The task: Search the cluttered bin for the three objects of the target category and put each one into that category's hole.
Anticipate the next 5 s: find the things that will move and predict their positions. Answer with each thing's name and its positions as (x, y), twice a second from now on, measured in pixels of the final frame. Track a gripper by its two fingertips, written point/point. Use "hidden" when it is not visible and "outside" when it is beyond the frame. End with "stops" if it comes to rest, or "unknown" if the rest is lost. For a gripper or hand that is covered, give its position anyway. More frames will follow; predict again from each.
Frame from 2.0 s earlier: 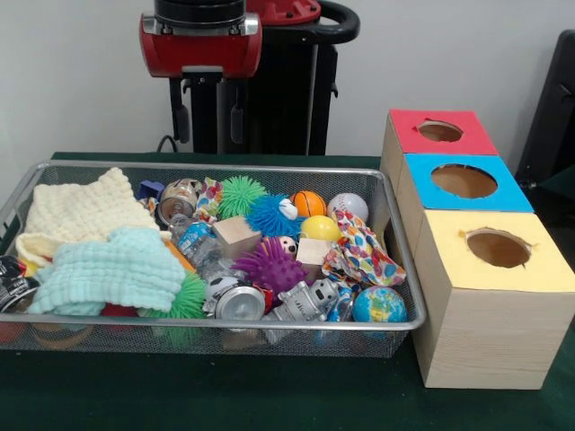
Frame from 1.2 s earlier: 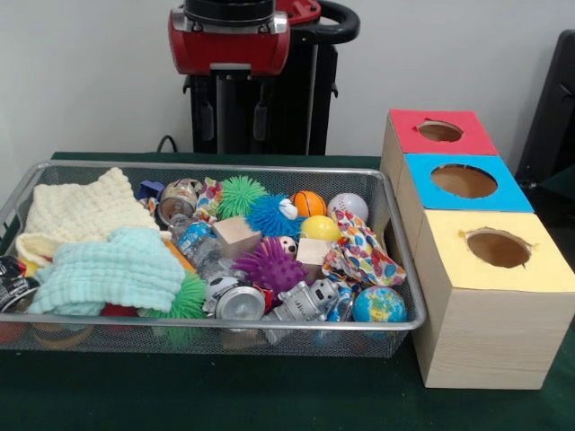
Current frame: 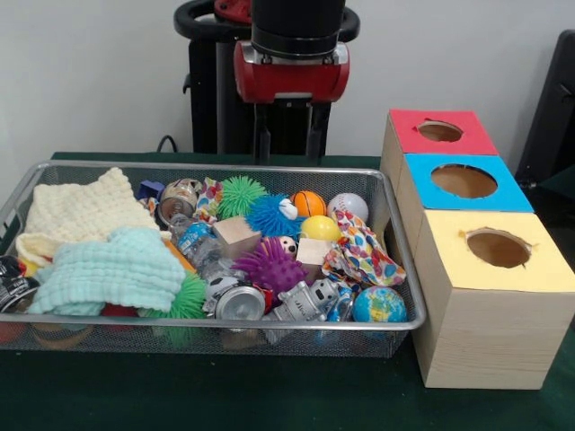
gripper: (301, 158)/(263, 160) (295, 191)/(259, 193) (276, 210)/(240, 212) (266, 228)/(232, 229) (274, 244)/(242, 245) (269, 250)/(238, 251) (261, 252)/(231, 252) (257, 252)/(227, 252) (259, 255)/(228, 255) (261, 252)/(231, 252) (264, 252)/(234, 252)

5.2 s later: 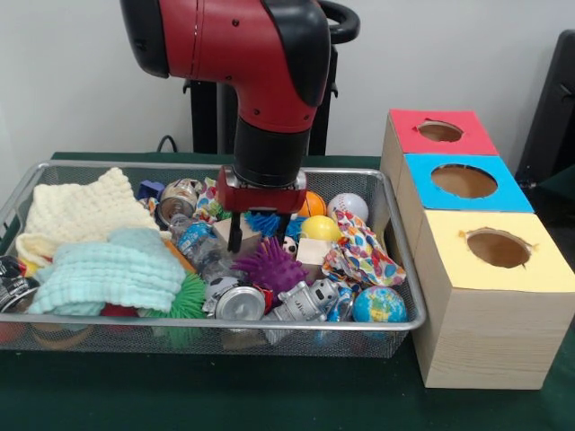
gripper: (265, 250)/(235, 250) (270, 245)/(241, 245) (274, 245)/(245, 246) (280, 244)/(251, 246) (282, 243)/(253, 244) (283, 243)/(254, 244) (286, 240)/(258, 241) (291, 236)/(262, 237) (291, 237)/(262, 238) (288, 246)/(260, 246) (290, 255)/(262, 256)

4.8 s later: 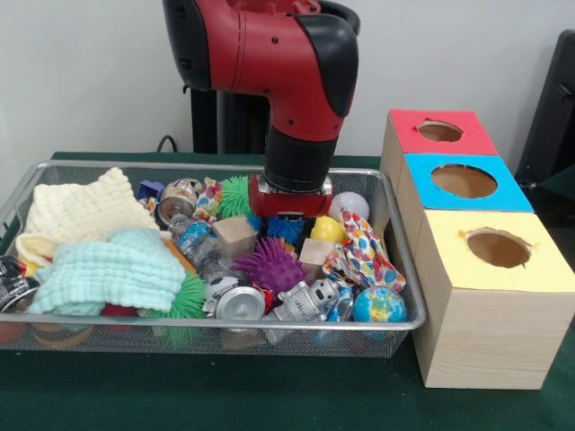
small brown plush monkey: (286, 251) (286, 251) (286, 251) (286, 251) (285, 246) (281, 230) (274, 210) (272, 185) (275, 160) (280, 138) (297, 121)
gripper: (290, 252)/(262, 253) (290, 261)/(262, 261) (290, 263)/(264, 263) (281, 263)/(274, 263) (282, 259)/(275, 260) (281, 233)/(274, 233) (276, 209)/(269, 209) (276, 189)/(268, 188) (279, 164)/(271, 163) (285, 139)/(277, 139) (301, 122)/(294, 122)

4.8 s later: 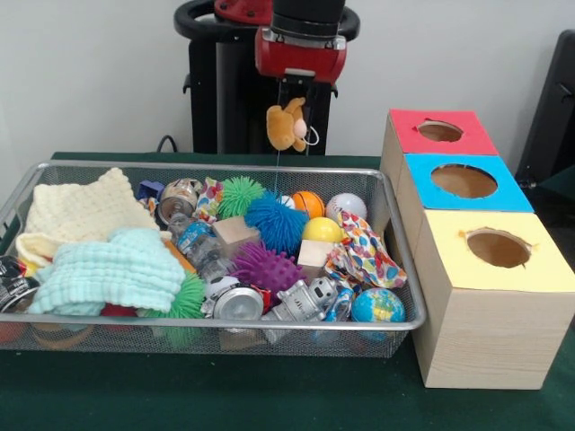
small brown plush monkey: (287, 126) (312, 114) (340, 108) (367, 105) (384, 104) (395, 108) (401, 110) (406, 110) (414, 108) stops
blue spiky rubber ball: (276, 222) (277, 220) (281, 215) (284, 212) (287, 211) (290, 209) (298, 204) (307, 198) (329, 196) (339, 195) (338, 196)
gripper: (291, 130)/(283, 129) (315, 116)/(308, 115) (342, 111)/(335, 111) (368, 107)/(361, 107) (385, 107)/(378, 107) (395, 109)/(389, 110) (403, 113)/(397, 113) (404, 112)/(398, 112) (414, 109)/(408, 109) (417, 109)/(411, 109) (412, 111)/(405, 111)

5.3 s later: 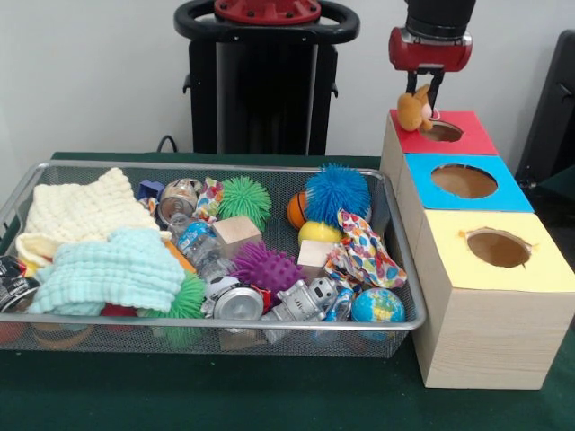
small brown plush monkey: (415, 110) (419, 108) (429, 108) (445, 107) (443, 111) (437, 130) (437, 128) (437, 127) hidden hidden hidden
gripper: (415, 111)/(408, 111) (418, 110)/(411, 110) (429, 110)/(422, 110) (442, 109)/(435, 109) (444, 110)/(434, 110) (444, 112)/(416, 112) (439, 113)/(411, 113) (441, 108)/(412, 108) (445, 79)/(416, 79) (431, 69)/(400, 68) (373, 77)/(340, 75)

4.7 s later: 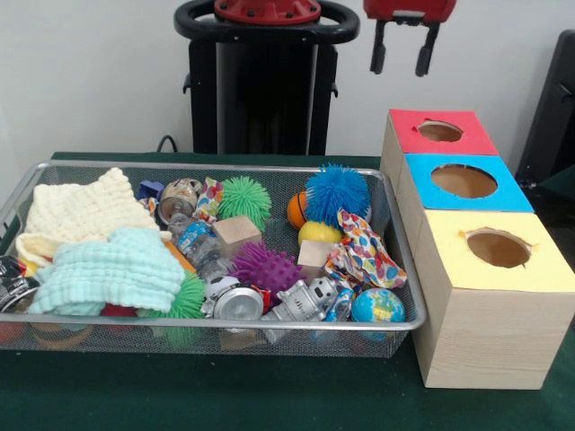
gripper: (416, 71)/(384, 70) (355, 83)/(322, 80) (352, 90)/(318, 86) (357, 91)/(322, 88) (351, 91)/(315, 87) (344, 91)/(308, 87) (320, 96)/(285, 91) (302, 115)/(267, 110) (299, 121)/(262, 115) (302, 118)/(263, 113) (305, 112)/(264, 106)

